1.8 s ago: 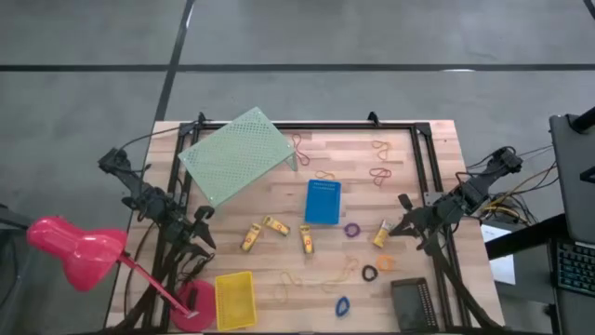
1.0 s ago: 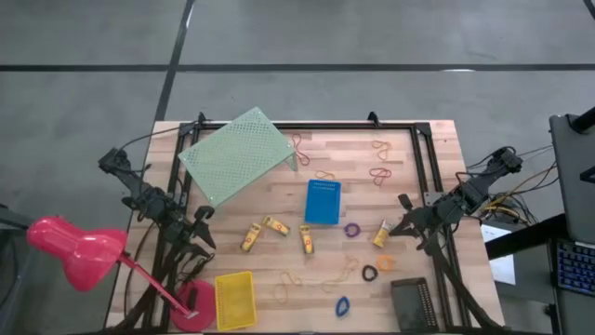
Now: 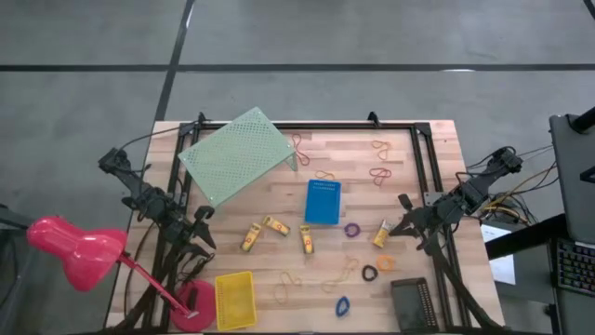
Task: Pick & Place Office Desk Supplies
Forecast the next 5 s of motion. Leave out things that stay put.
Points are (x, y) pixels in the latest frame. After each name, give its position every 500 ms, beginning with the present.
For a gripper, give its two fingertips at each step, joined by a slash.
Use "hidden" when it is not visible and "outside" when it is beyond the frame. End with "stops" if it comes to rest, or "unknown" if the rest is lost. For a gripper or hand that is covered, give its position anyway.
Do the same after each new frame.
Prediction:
robot's left gripper: (215, 250)/(209, 258) (215, 250)/(209, 258) (215, 250)/(209, 258) (215, 250)/(208, 257) (211, 242)/(205, 250) (233, 254)/(227, 263) (271, 262)/(268, 271) (280, 266)/(279, 275) (288, 273)/(287, 282) (287, 276)/(286, 284) (285, 279)/(283, 287)

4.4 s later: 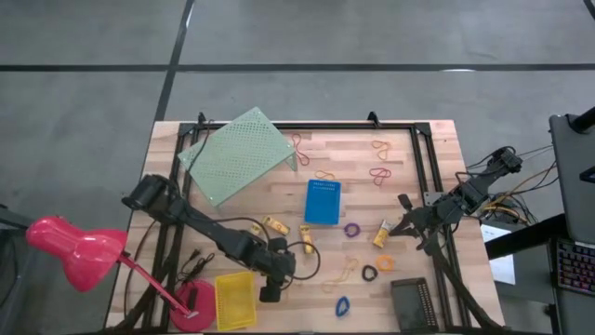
yellow rubber band: (286, 286) (286, 286) (286, 286) (286, 286) (286, 282) (264, 268) (232, 274) (219, 294) (224, 300) stops
robot's left gripper: (288, 274)/(287, 283) (285, 279)/(283, 287) (286, 277)/(285, 282) (285, 281)/(285, 281) (282, 275)/(282, 275) (264, 259)/(264, 259) (233, 261)/(233, 261) (224, 284)/(224, 284) (229, 291)/(229, 291) (227, 285)/(227, 285) (227, 282)/(226, 286)

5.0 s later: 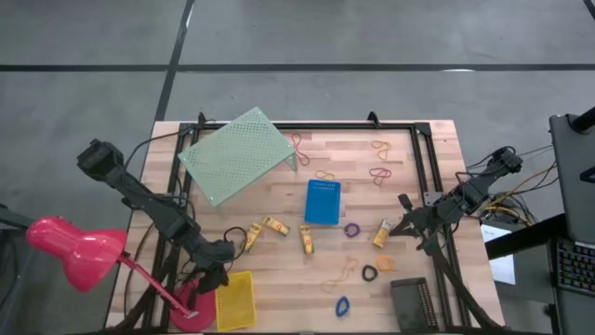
robot's left gripper: (227, 282)/(226, 286) (230, 281)/(227, 293) (248, 280)/(241, 294) (253, 249)/(243, 266) (228, 219)/(219, 235) (220, 211)/(211, 227) (222, 212)/(214, 228) (225, 214)/(217, 230) stops

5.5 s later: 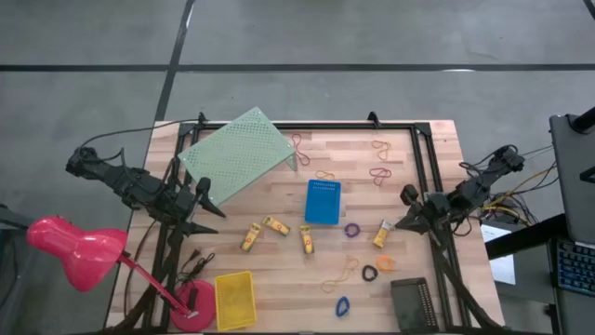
yellow rubber band: (340, 275) (340, 275) (340, 275) (340, 275) (340, 275) (340, 275) (340, 276) (339, 278) (331, 279) (318, 278) (295, 281)
robot's right gripper: (395, 228)/(394, 228) (378, 240)/(378, 240) (361, 254)/(361, 254) (352, 276)/(351, 274) (352, 284)/(348, 272) (344, 283)/(338, 271) (345, 285)/(339, 273) (342, 278)/(340, 275) (340, 276)/(340, 276) (322, 273)/(322, 273) (299, 277)/(299, 277)

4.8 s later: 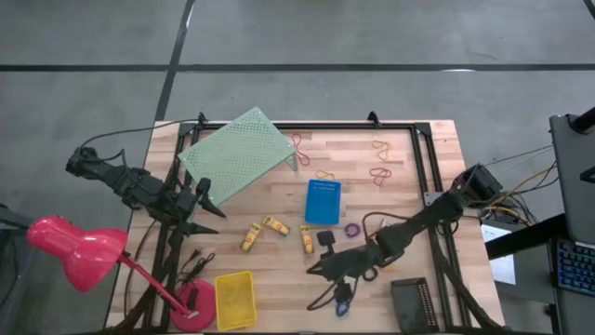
yellow rubber band: (306, 275) (280, 290) (254, 300) (245, 301) (238, 303) (240, 303) (243, 302) (243, 302) (240, 305) stops
robot's right gripper: (308, 273)/(308, 273) (281, 287)/(281, 287) (254, 296)/(254, 296) (246, 296)/(246, 296) (237, 299)/(237, 299) (241, 300)/(241, 300) (245, 299)/(245, 299) (247, 300)/(246, 298) (247, 300)/(242, 292) (243, 301)/(240, 296) (262, 287)/(259, 283)

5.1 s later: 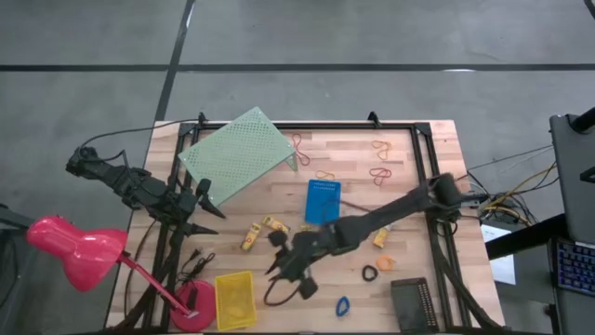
red rubber band: (380, 175) (380, 175) (380, 175) (380, 175) (380, 175) (380, 175) (380, 175) (379, 174) (375, 169) (367, 159) (363, 154)
robot's right gripper: (269, 279)/(267, 275) (310, 231)/(310, 227) (334, 190)/(336, 186) (357, 177)/(360, 175) (374, 173)/(381, 171) (376, 177)/(382, 176) (378, 181)/(383, 180) (381, 180)/(381, 179) (376, 170)/(376, 170) (370, 153)/(370, 153) (357, 153)/(357, 153)

